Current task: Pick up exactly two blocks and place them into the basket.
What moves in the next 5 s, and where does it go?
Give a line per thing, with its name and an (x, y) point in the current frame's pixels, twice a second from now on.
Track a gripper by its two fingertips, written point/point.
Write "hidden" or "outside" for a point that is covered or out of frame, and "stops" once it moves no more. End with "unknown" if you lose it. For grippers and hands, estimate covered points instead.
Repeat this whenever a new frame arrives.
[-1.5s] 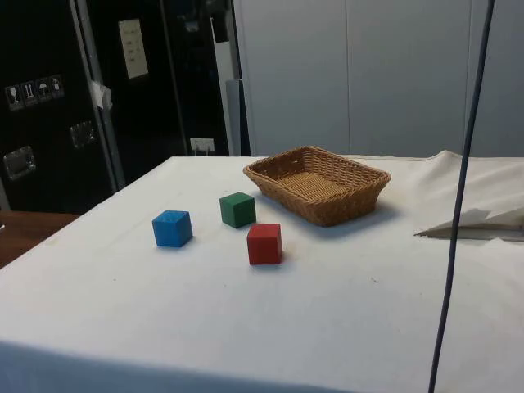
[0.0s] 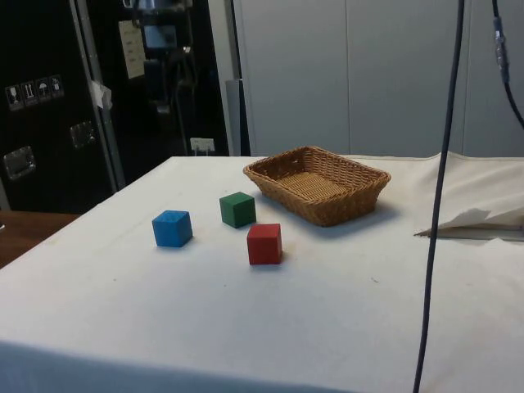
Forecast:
blue cube: (172, 228) (172, 228) (172, 228) (172, 228) (172, 228) (172, 228) (172, 228) (172, 227) (177, 217) (190, 199) (218, 178)
robot gripper: (165, 123)/(188, 113) (160, 153)/(185, 139) (156, 183)/(181, 166) (152, 204)/(177, 185) (151, 219)/(177, 199) (154, 226)/(179, 204) (156, 233)/(175, 213) (159, 231)/(172, 214) (164, 221)/(176, 205) (178, 204)/(189, 189) (206, 182)/(216, 169)

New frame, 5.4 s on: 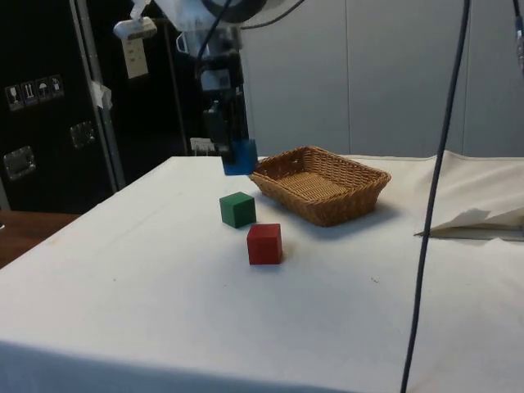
blue cube: (240, 157) (263, 141) (287, 125) (316, 143) (326, 165) (327, 173) (323, 188) stops
robot gripper: (229, 161)/(238, 150) (253, 145)/(261, 135) (278, 129)/(283, 120) (307, 147)/(312, 136) (318, 167)/(322, 156) (320, 176)/(323, 164) (319, 183)/(323, 165) (316, 177)/(321, 160) (308, 158)/(316, 143) (295, 160)/(305, 144) (281, 170)/(292, 153)

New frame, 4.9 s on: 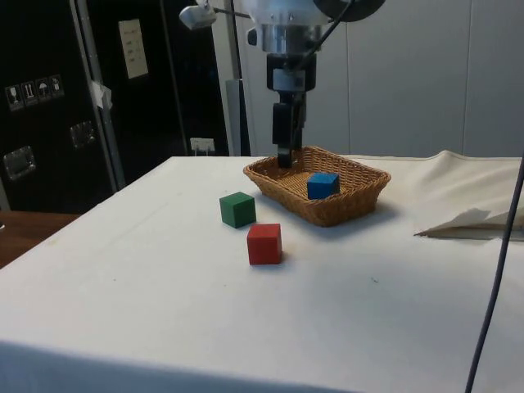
robot gripper: (285, 165)/(296, 149) (266, 189)/(278, 169) (246, 222)/(260, 197) (249, 238)/(261, 213) (251, 255)/(261, 228) (253, 259)/(259, 236) (248, 239)/(252, 226) (243, 229)/(249, 218) (236, 229)/(243, 214) (232, 229)/(242, 206) (250, 247)/(255, 221)

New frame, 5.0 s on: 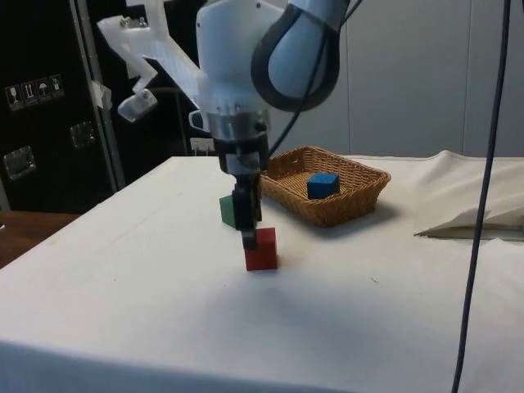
red cube: (260, 249) (260, 249) (260, 246) (255, 224) (246, 193) (238, 162) (232, 136) (242, 126) (254, 126) (262, 132) (267, 138)
robot gripper: (250, 247)/(255, 221) (257, 260)/(260, 232) (259, 259)/(260, 237) (253, 237)/(255, 218) (244, 204)/(247, 188) (235, 172)/(239, 159) (229, 145)/(234, 133) (239, 135)/(244, 125) (251, 135)/(255, 125) (258, 140)/(263, 130) (263, 146)/(269, 136)

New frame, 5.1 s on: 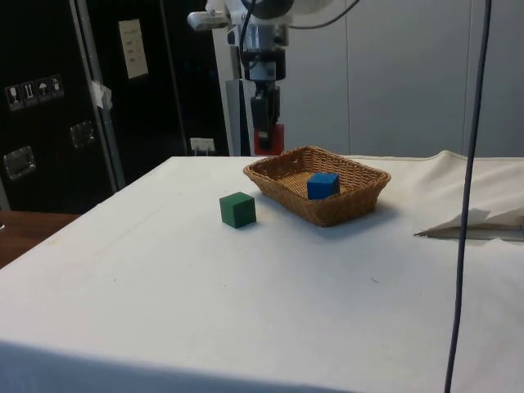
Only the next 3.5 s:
red cube: (269, 139) (281, 147) (291, 151) (298, 170) stops
robot gripper: (264, 147)/(270, 137) (278, 155)/(282, 144) (288, 156)/(292, 145) (292, 160)/(297, 148) (290, 160)/(297, 146) (276, 157)/(285, 143) (259, 154)/(269, 141) (242, 153)/(254, 139)

